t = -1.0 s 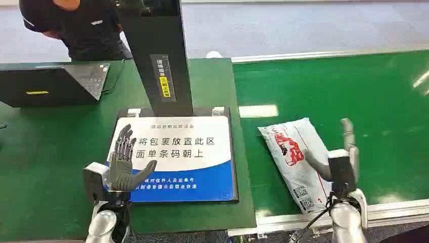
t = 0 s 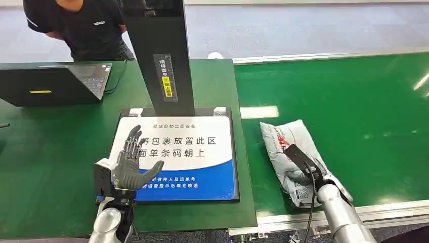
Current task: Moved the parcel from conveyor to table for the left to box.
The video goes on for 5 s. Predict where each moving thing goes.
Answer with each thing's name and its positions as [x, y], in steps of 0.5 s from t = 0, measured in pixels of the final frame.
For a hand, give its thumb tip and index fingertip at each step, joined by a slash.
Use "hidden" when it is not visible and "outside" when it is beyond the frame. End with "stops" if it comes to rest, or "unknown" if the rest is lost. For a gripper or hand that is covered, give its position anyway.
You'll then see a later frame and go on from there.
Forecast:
white plastic parcel with red print: [301, 164] [307, 166] [315, 159] [317, 147] [274, 144] [222, 156] [207, 161] [203, 162] [200, 161] [199, 163] [195, 167]
left robot hand: [162, 162]/[139, 126] [159, 163]/[135, 127] [154, 164]/[129, 128] [148, 162]/[120, 127] [135, 152]/[100, 121] [132, 148]/[97, 119] [135, 146]/[102, 118] [140, 144]/[107, 115] [141, 144]/[109, 115] [143, 144]/[111, 115] [149, 147]/[119, 115]
right robot hand: [289, 175]/[307, 154] [297, 175]/[313, 156] [310, 161]/[323, 146] [314, 147]/[326, 133] [271, 150]/[273, 130] [221, 166]/[213, 148] [212, 176]/[201, 162] [208, 177]/[196, 164] [203, 175]/[187, 160] [200, 176]/[173, 149] [199, 179]/[181, 136]

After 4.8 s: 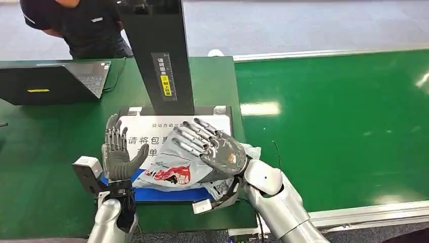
white plastic parcel with red print: [198, 166] [192, 167] [191, 171] [189, 171] [188, 172] [184, 175] [172, 165] [119, 141] [46, 126] [33, 147] [47, 170]
left robot hand: [146, 145]/[116, 115] [153, 151]/[125, 116] [180, 196]/[169, 138] [179, 196]/[177, 150] [178, 197]/[186, 162] [170, 189]/[179, 170] [158, 177]/[163, 161] [105, 160]/[102, 146] [36, 151]/[27, 139] [12, 159]/[1, 148] [19, 157]/[3, 154]
right robot hand: [200, 181]/[172, 140] [199, 177]/[193, 131] [214, 175]/[204, 133] [214, 178]/[206, 136] [214, 181]/[208, 138] [215, 182]/[210, 138] [218, 185]/[213, 141] [221, 192]/[215, 148] [222, 199]/[217, 156] stops

